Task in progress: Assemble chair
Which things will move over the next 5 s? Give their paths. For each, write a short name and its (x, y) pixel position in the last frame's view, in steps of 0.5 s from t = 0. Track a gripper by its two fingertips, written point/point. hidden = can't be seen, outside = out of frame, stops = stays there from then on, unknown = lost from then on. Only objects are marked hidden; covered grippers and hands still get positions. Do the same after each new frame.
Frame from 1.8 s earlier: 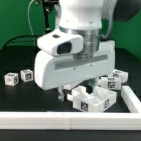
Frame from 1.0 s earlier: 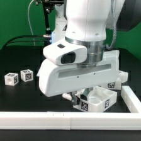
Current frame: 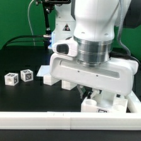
white chair seat: (105, 104) (106, 105) (109, 105) (111, 105) stops
gripper: (87, 99)/(88, 100) (85, 103)/(86, 103) (90, 104)/(91, 104) (83, 103)/(96, 105) (85, 84)/(111, 83) (91, 80)/(113, 77) (102, 79)/(109, 71) (102, 80)/(107, 71) (104, 77)/(107, 71) (106, 86)/(110, 78) (104, 88)/(108, 82)

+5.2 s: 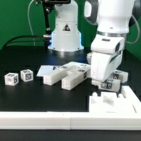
white chair leg: (107, 84) (107, 84) (106, 83) (106, 82) (106, 82) (106, 82) (106, 82) (105, 82) (105, 74) (113, 63) (116, 66)
gripper: (105, 87)/(107, 84) (101, 84)/(109, 83) (101, 83)/(110, 83) (93, 82)/(113, 83) (96, 79)/(118, 81) (93, 83)/(114, 83) (95, 83)/(117, 84) (101, 84)/(110, 84) (101, 72)/(111, 72) (108, 62)/(119, 62) (108, 57)/(121, 56)

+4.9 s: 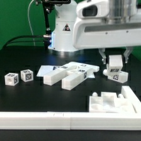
white chair leg: (114, 66) (121, 66) (121, 79) (126, 87) (128, 91) (128, 95) (128, 95) (128, 95) (129, 95) (129, 95) (131, 96)
gripper: (109, 60)/(121, 60) (115, 59)/(127, 58) (118, 70)/(132, 70) (121, 79)/(134, 79) (123, 81)/(136, 80) (123, 86)/(135, 86) (121, 87)/(136, 87) (116, 88)/outside (115, 87)/outside (123, 87)/(136, 88) (125, 86)/(132, 89)

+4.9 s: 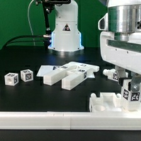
gripper: (125, 86)/(132, 89) (123, 85)/outside (118, 87)/outside (127, 88)/outside (130, 87)/(138, 91) (130, 88)/(139, 91) (117, 89)/outside (122, 90)/outside (128, 89)/outside (127, 87)/(139, 90) (128, 87)/(138, 91)

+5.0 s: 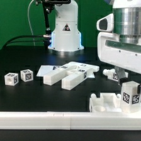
gripper: (128, 87)/(138, 91) (113, 88)/outside (120, 91)/outside (126, 90)/(139, 90) (127, 89)/(140, 92) (132, 89)/(139, 93) (134, 88)/(137, 93) (132, 86)/(139, 96) (135, 75)/outside (138, 73)/outside (135, 69)/outside

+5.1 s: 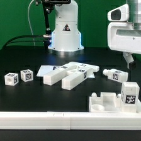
gripper: (135, 69)/outside (128, 74)/outside (127, 76)/outside (126, 73)/(140, 69) (124, 73)/(140, 70) (118, 69)/(134, 68) (117, 73)/(132, 70) (118, 75)/(134, 73) (115, 75)/(131, 75) (110, 74)/(126, 75) (111, 76)/(125, 77)

